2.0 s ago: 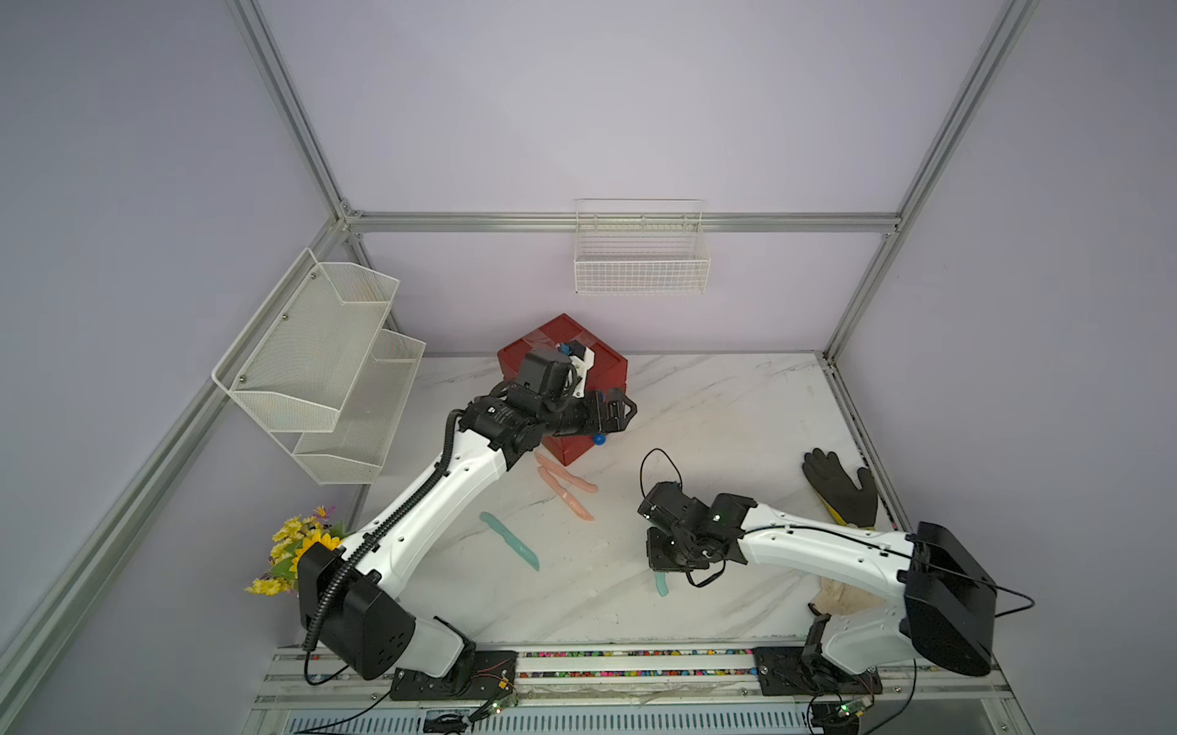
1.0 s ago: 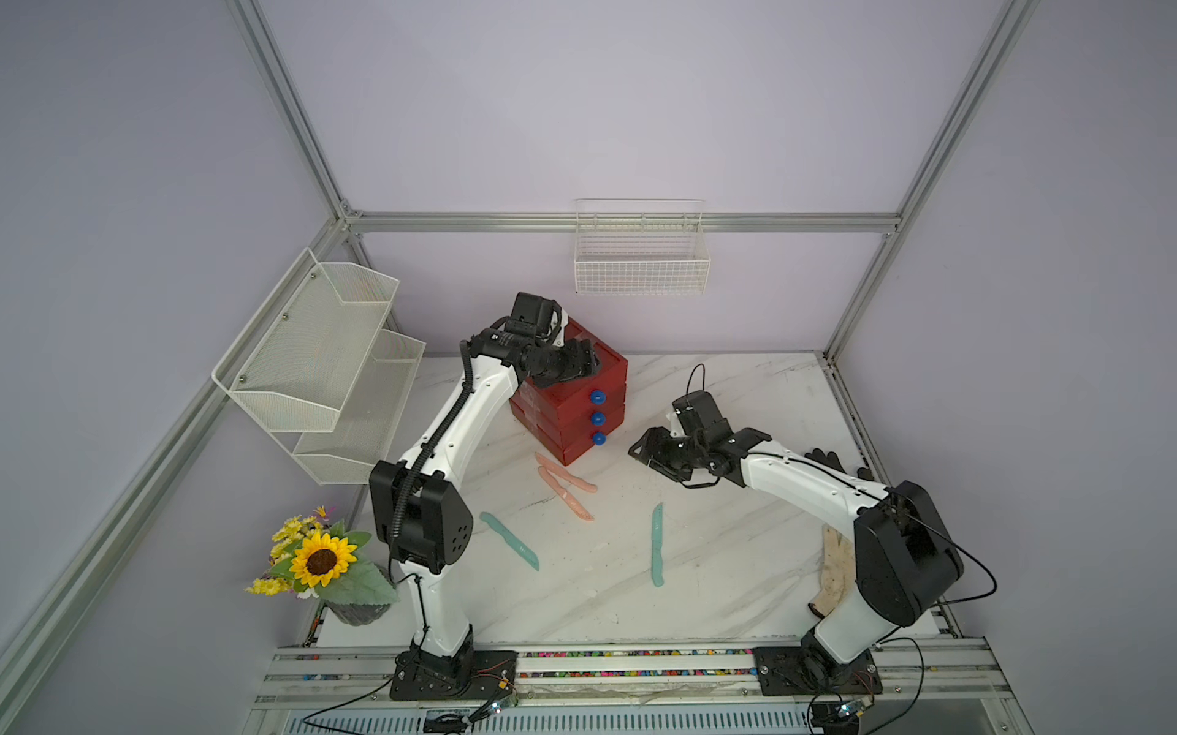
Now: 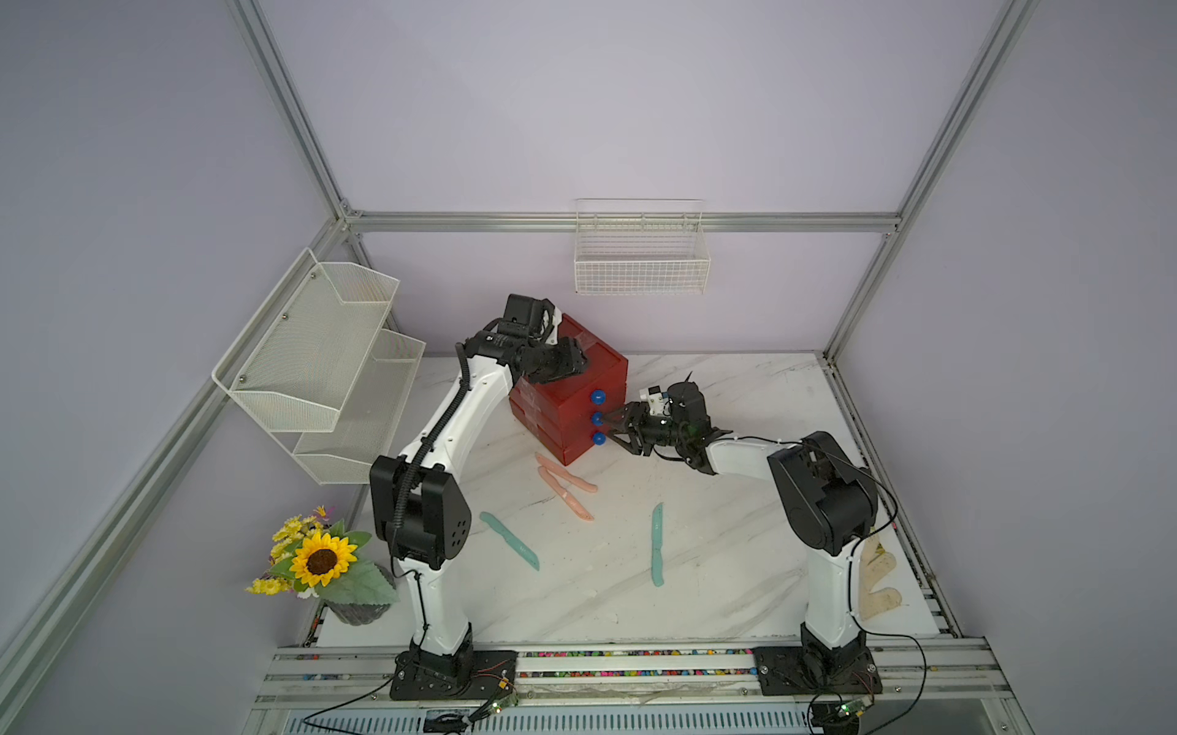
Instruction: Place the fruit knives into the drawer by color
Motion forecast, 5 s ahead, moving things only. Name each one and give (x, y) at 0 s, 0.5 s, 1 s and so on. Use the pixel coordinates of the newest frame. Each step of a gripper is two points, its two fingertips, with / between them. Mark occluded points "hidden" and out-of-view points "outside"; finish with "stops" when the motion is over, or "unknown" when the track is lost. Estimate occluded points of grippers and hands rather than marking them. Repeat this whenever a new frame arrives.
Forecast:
teal fruit knife: (657, 544) (657, 544) (657, 544) (657, 544) (657, 544) (657, 544) (657, 544) (654, 547) (647, 514) (620, 448) (600, 430)
robot's left gripper: (569, 369)/(590, 362) (570, 369)/(591, 363) (569, 369)/(590, 362) (563, 367)/(584, 359) (563, 365)/(586, 355) (539, 387)/(581, 374) (520, 447)/(563, 436) (526, 468)/(568, 456) (576, 498)/(619, 495) (552, 413)/(595, 403) (538, 430)/(581, 419)
robot's right gripper: (600, 418)/(606, 434) (593, 412)/(597, 425) (593, 418)/(597, 428) (614, 447)/(617, 457) (624, 440)/(635, 465) (618, 512)/(654, 522) (649, 547)/(672, 551) (648, 555)/(657, 555) (660, 550)/(668, 551) (615, 450)/(621, 455) (596, 426)/(599, 433)

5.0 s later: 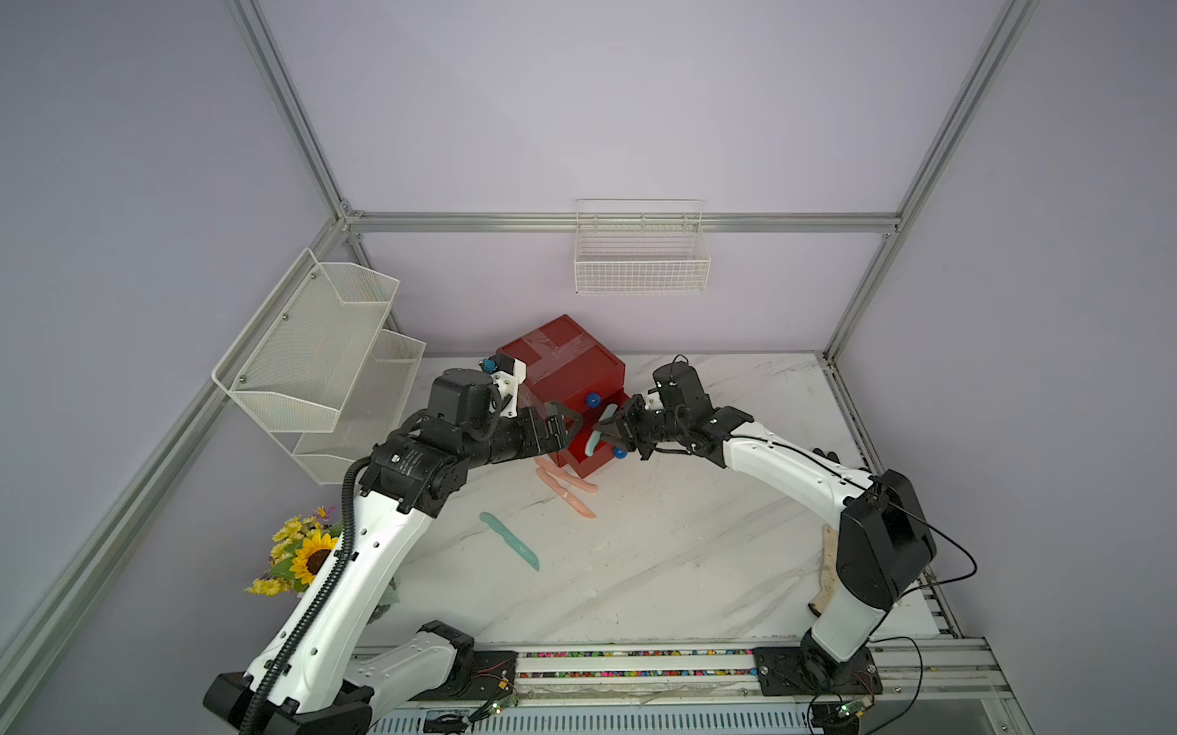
teal fruit knife: (511, 540) (511, 540) (511, 540) (511, 540) (513, 540) (513, 540) (513, 542) (522, 551) (541, 537) (549, 530) (550, 522)
robot's left gripper: (538, 430)/(581, 419) (529, 450)/(572, 439) (492, 549)/(538, 521) (501, 553)/(525, 531) (493, 552)/(515, 533) (504, 532)/(511, 527) (506, 531)/(511, 528) (517, 538)/(522, 534) (534, 517)/(539, 514) (542, 510)/(547, 506) (531, 502)/(563, 479)
robot's right gripper: (596, 426)/(599, 433) (594, 400)/(603, 428) (585, 419)/(605, 442) (583, 453)/(608, 467) (586, 463)/(610, 475) (593, 464)/(617, 476) (598, 491)/(624, 499) (572, 540)/(597, 545) (542, 541)/(562, 545) (537, 536)/(549, 538) (546, 529)/(548, 530)

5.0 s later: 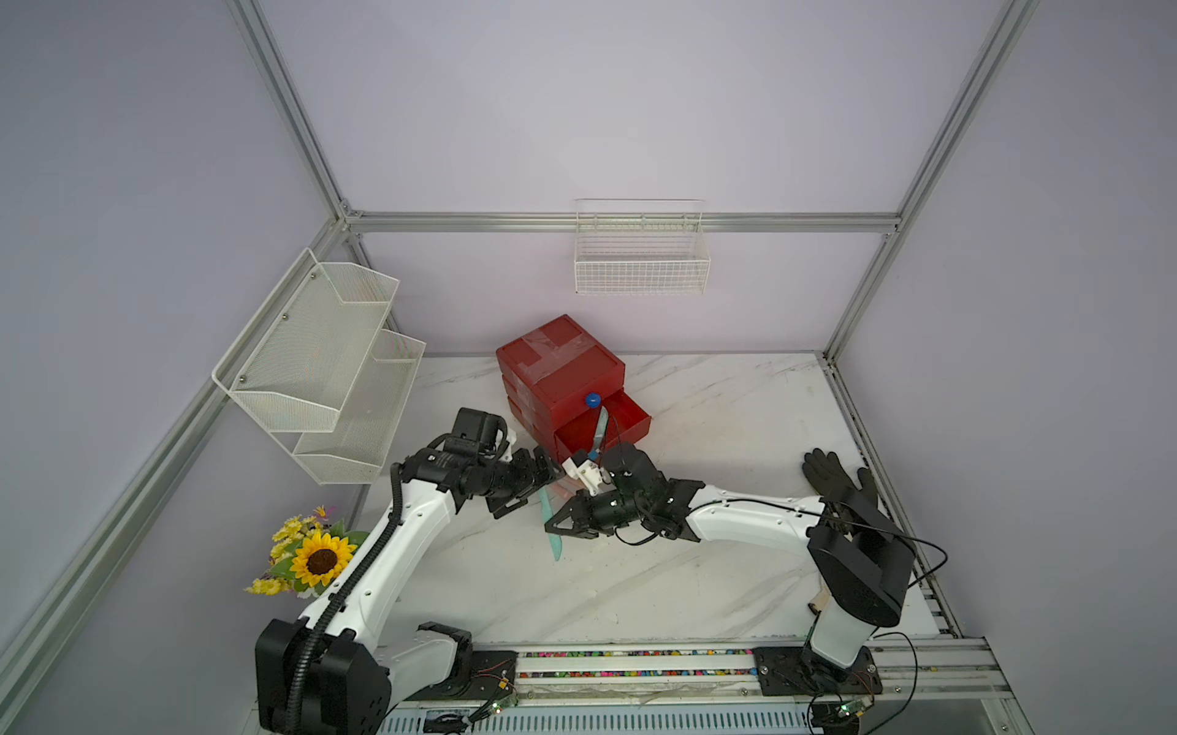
teal fruit knife: (550, 522) (609, 424) (614, 421) (612, 424) (611, 428) (611, 430) (601, 420) (596, 415) hidden hidden hidden
robot's left gripper: (529, 498)/(565, 472) (531, 445)/(569, 421) (530, 444)/(568, 420) (530, 423)/(569, 398) (551, 379)/(582, 357) (583, 373)/(584, 373) stops
robot's right gripper: (547, 526)/(549, 527) (601, 434)/(602, 437) (603, 420)/(604, 423) (604, 399)/(604, 424) (630, 396)/(631, 416) (656, 448)/(656, 450) (631, 430)/(632, 432) (602, 409)/(603, 410) (601, 419)/(603, 430) (603, 429)/(606, 451) (592, 428)/(593, 447)

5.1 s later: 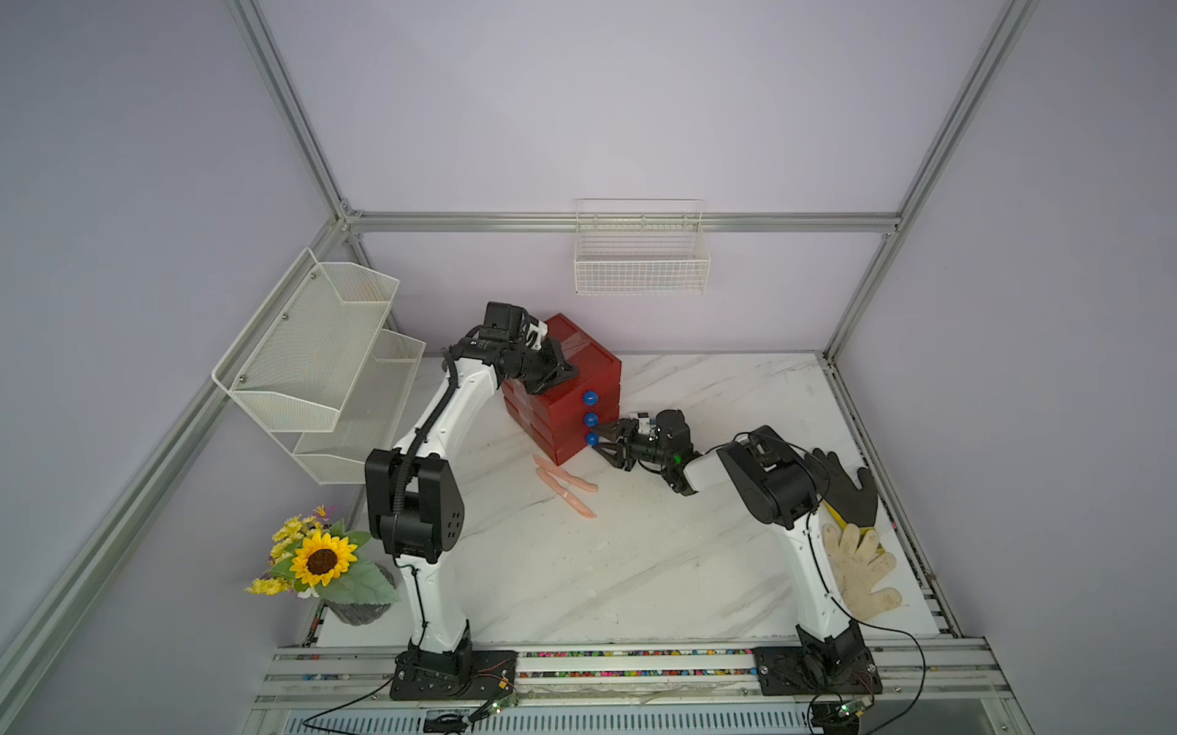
pink fruit knife: (565, 492) (564, 493) (563, 494) (562, 495) (561, 496) (561, 496) (561, 496) (561, 496) (560, 500) (556, 508) (546, 524)
robot's left gripper: (577, 372)/(578, 371) (576, 373)/(577, 372) (575, 374)/(576, 373) (574, 374)/(575, 373) (552, 376)/(579, 351) (501, 435)/(542, 405) (517, 512)/(548, 482) (557, 492)/(558, 491) (567, 496)/(568, 495) (563, 513)/(564, 512) (551, 543)/(554, 541)
robot's right gripper: (590, 429)/(592, 447) (587, 435)/(588, 446) (609, 461)/(610, 472) (617, 469)/(618, 483) (616, 445)/(627, 477) (619, 433)/(636, 460) (618, 438)/(636, 464) (617, 444)/(637, 470) (618, 447)/(638, 473) (619, 451)/(640, 476) (623, 457)/(644, 482)

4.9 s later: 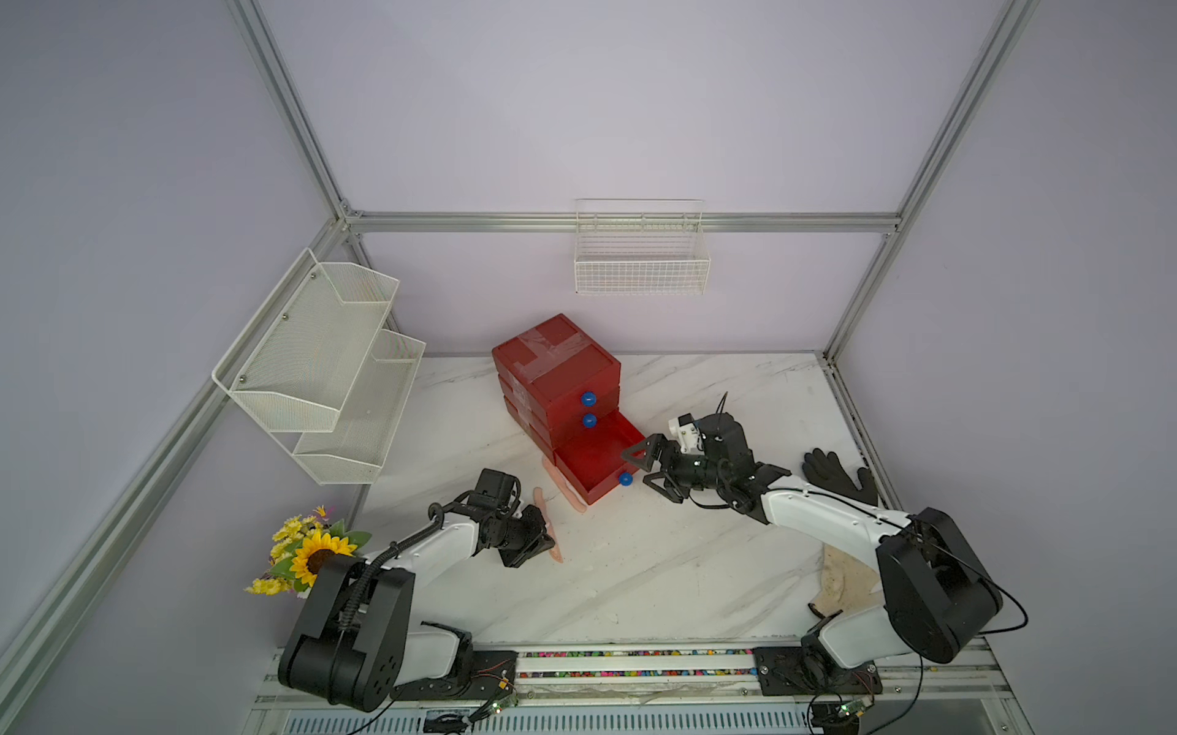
robot's left gripper: (552, 543)/(553, 542) (518, 506)/(557, 480) (510, 536)/(549, 523) (516, 526)/(553, 515) (521, 512)/(557, 502) (525, 513)/(558, 504) (524, 513)/(553, 505) (533, 507)/(539, 505) (533, 510)/(539, 508) (548, 517)/(554, 514) (562, 515)/(568, 512)
robot's right gripper: (622, 455)/(643, 480) (624, 461)/(645, 486) (626, 464)/(647, 489) (626, 464)/(647, 489) (623, 466)/(645, 491) (621, 469)/(644, 494) (621, 468)/(644, 492) (623, 466)/(645, 492) (620, 471)/(642, 495) (580, 514)/(604, 525) (563, 530)/(584, 536)

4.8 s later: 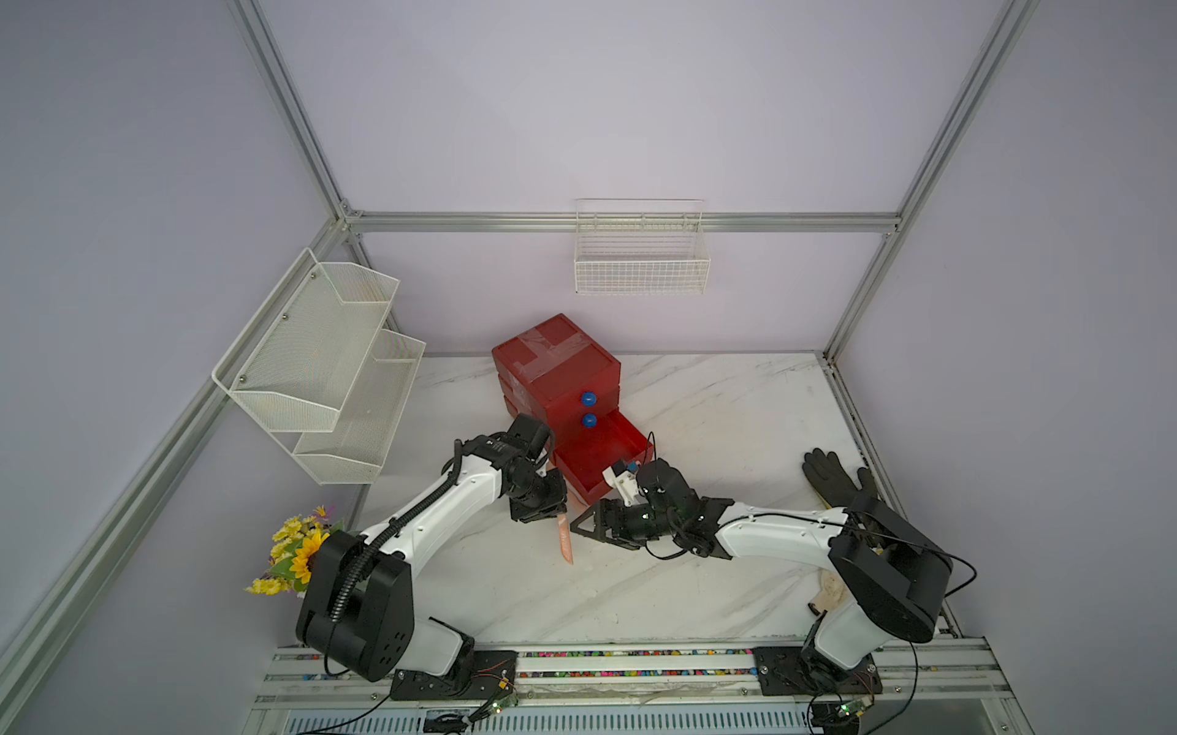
pink fruit knife: (561, 526) (567, 520) (575, 512) (590, 493) (599, 466) (604, 448) stops
robot's left gripper: (559, 513)/(565, 511) (569, 506)/(575, 503) (557, 508)/(587, 495) (557, 462)/(600, 444) (522, 438)/(564, 417) (506, 457)/(548, 434) (512, 481)/(552, 457) (541, 500)/(549, 494) (565, 488)/(566, 487) (573, 490)/(573, 489) (563, 509)/(564, 508)
robot's right gripper: (571, 528)/(594, 536) (557, 533)/(570, 535) (563, 525)/(566, 525) (580, 504)/(582, 505) (603, 458)/(605, 460) (592, 443)/(596, 460) (597, 421)/(601, 446) (612, 429)/(621, 448) (617, 447)/(629, 465) stops

